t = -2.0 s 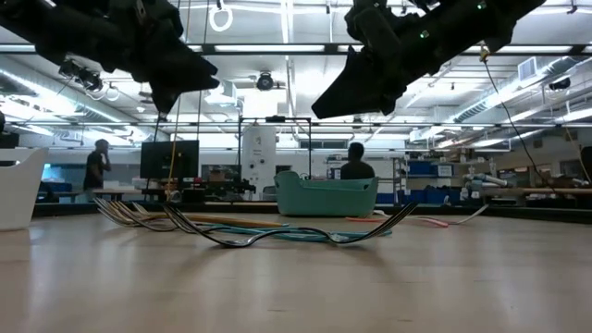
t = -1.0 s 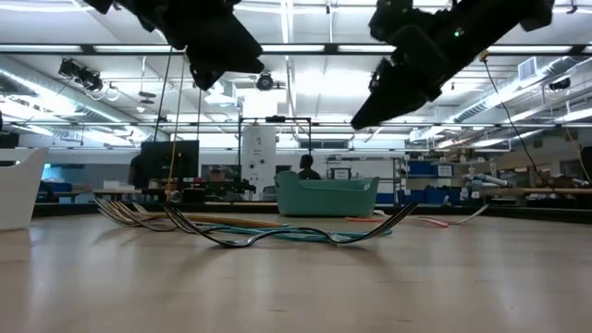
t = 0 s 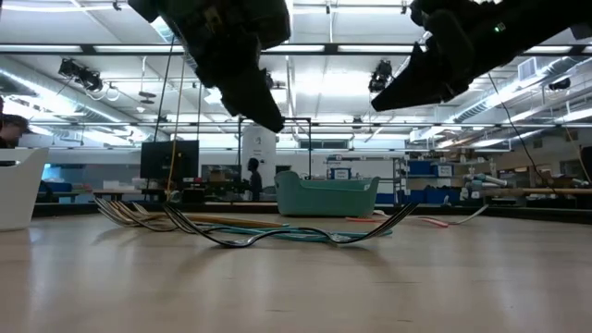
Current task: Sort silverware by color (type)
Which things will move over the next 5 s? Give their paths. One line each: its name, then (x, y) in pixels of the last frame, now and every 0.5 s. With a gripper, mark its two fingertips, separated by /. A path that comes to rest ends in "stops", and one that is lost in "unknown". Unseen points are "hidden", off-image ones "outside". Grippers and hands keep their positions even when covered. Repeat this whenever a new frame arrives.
teal-handled fork: (276, 231) (276, 231) (276, 231) (276, 231) (253, 215) (239, 212) (240, 225) stops
teal-handled fork: (314, 231) (314, 231) (314, 231) (314, 231) (285, 209) (259, 206) (250, 226) (261, 228) stops
teal-handled fork: (252, 230) (252, 230) (252, 230) (252, 230) (239, 216) (247, 216) (274, 229) (285, 230) stops
robot's left gripper: (278, 130)/(276, 122) (219, 172)/(214, 169) (196, 187)/(191, 186) (190, 196)/(182, 196) (182, 220)/(171, 222) (177, 216)/(166, 218) (199, 209)/(190, 210) (226, 187)/(217, 187) (245, 203)/(244, 201) (269, 190)/(274, 190) (257, 216)/(271, 214)
robot's right gripper: (372, 106)/(375, 109) (368, 113)/(370, 116) (364, 111)/(366, 115) stops

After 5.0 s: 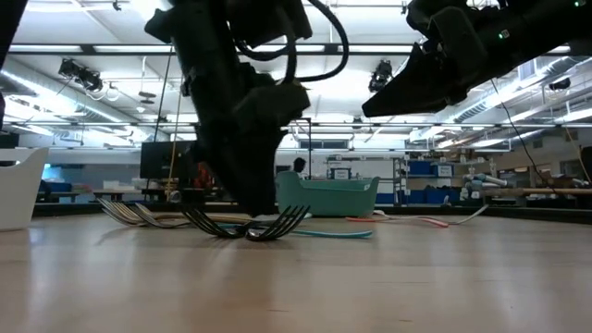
teal-handled fork: (242, 226) (242, 226) (266, 218) (288, 204) (302, 190) (319, 180) (336, 170) (340, 162) (336, 154) (263, 122) (168, 110)
teal-handled fork: (261, 228) (259, 228) (262, 217) (277, 205) (282, 201) (291, 203) (300, 205) (301, 214) (296, 228) stops
teal-handled fork: (285, 230) (285, 230) (270, 228) (266, 227) stops
robot's left gripper: (257, 216)/(271, 214) (253, 230)/(265, 231) (264, 228)/(265, 228) (290, 205)/(291, 205) (325, 187)/(327, 187) (371, 154)/(374, 153) (367, 157)/(369, 156) (351, 152)/(353, 151) (345, 149)/(347, 147) (271, 123)/(273, 120) (182, 98)/(183, 95)
robot's right gripper: (364, 111)/(365, 114) (363, 111)/(365, 114) (365, 113)/(366, 116) (366, 112)/(367, 115) (374, 107)/(375, 110) (398, 50)/(400, 56) (404, 42)/(406, 49) (404, 40)/(406, 48) (405, 43)/(406, 50) (398, 62)/(396, 68) (343, 91)/(344, 96)

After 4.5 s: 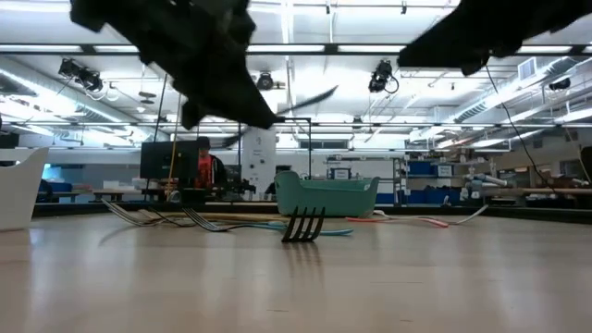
teal-handled fork: (263, 122) (168, 110) (73, 98) (37, 86) (29, 92) (16, 113) (13, 128) (15, 136) (16, 139) hidden hidden
robot's left gripper: (271, 123)/(273, 120) (182, 98)/(183, 95) (73, 99)/(75, 97) outside outside outside outside outside outside outside outside
robot's right gripper: (398, 62)/(396, 68) (343, 91)/(344, 96) (313, 103)/(316, 106) (301, 111)/(303, 113) (295, 112)/(298, 114) stops

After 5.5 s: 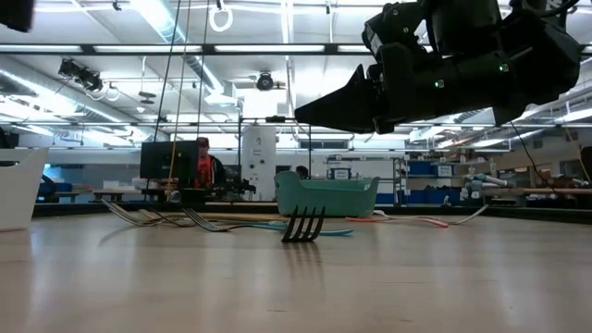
teal-handled fork: (296, 228) (296, 228) (296, 228) (296, 228) (296, 228) (296, 228) (296, 228) (296, 228) (295, 228) (289, 229) (283, 229)
robot's left gripper: outside (24, 146)/(17, 149) (113, 135)/(103, 133) (183, 130)/(176, 126) (246, 136)/(240, 134) (268, 183)/(261, 179) (297, 194)/(288, 192) (304, 205)/(287, 208) (296, 227)/(277, 232) (281, 235)/(276, 236) (272, 239)/(270, 240)
robot's right gripper: (295, 114)/(297, 117) (297, 123)/(299, 125) (306, 139)/(307, 142) (324, 139)/(324, 142) (343, 138)/(341, 143) (359, 139)/(356, 146) (374, 165)/(372, 172) (393, 158)/(388, 167) stops

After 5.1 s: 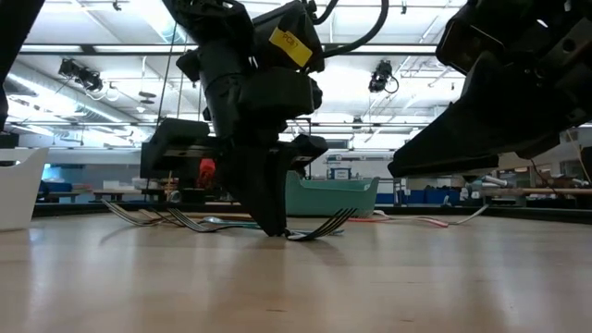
teal-handled fork: (281, 228) (268, 203) (219, 172) (162, 152) (116, 118) (77, 76) (43, 68) (32, 90) (26, 112) (18, 127) (22, 147)
robot's left gripper: (271, 237)/(269, 237) (266, 208)/(265, 208) (219, 174)/(218, 174) (154, 172)/(153, 172) (128, 116)/(127, 116) (84, 86)/(83, 87) (48, 72)/(47, 72) outside outside outside outside
robot's right gripper: (396, 160)/(392, 170) (396, 167)/(391, 173) (373, 159)/(372, 160) (349, 152)/(350, 150) (321, 138)/(323, 137) (309, 124)/(310, 124) (306, 122)/(307, 123) stops

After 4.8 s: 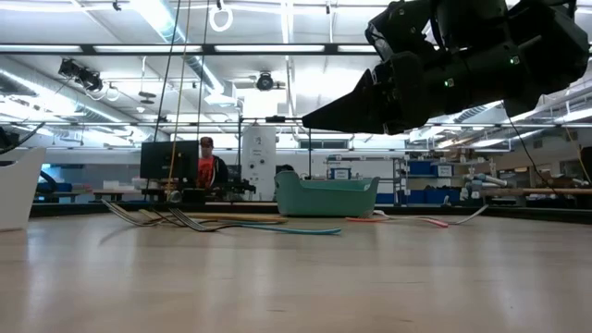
teal-handled fork: (18, 142) (28, 154) stops
robot's left gripper: outside outside outside (57, 135)/(45, 137) (133, 144)/(122, 142) (202, 145)/(192, 141) (228, 170)/(223, 167) (266, 165)/(263, 167) (235, 191)/(233, 194) (225, 207)/(223, 210) (213, 216)/(211, 219)
robot's right gripper: (303, 122)/(304, 122) (304, 125)/(305, 126) (304, 125)/(305, 126) (308, 137)/(309, 139) (319, 145)/(319, 148) (338, 161)/(337, 164) (355, 169)/(354, 174) (360, 163)/(362, 168) (345, 183)/(348, 185) stops

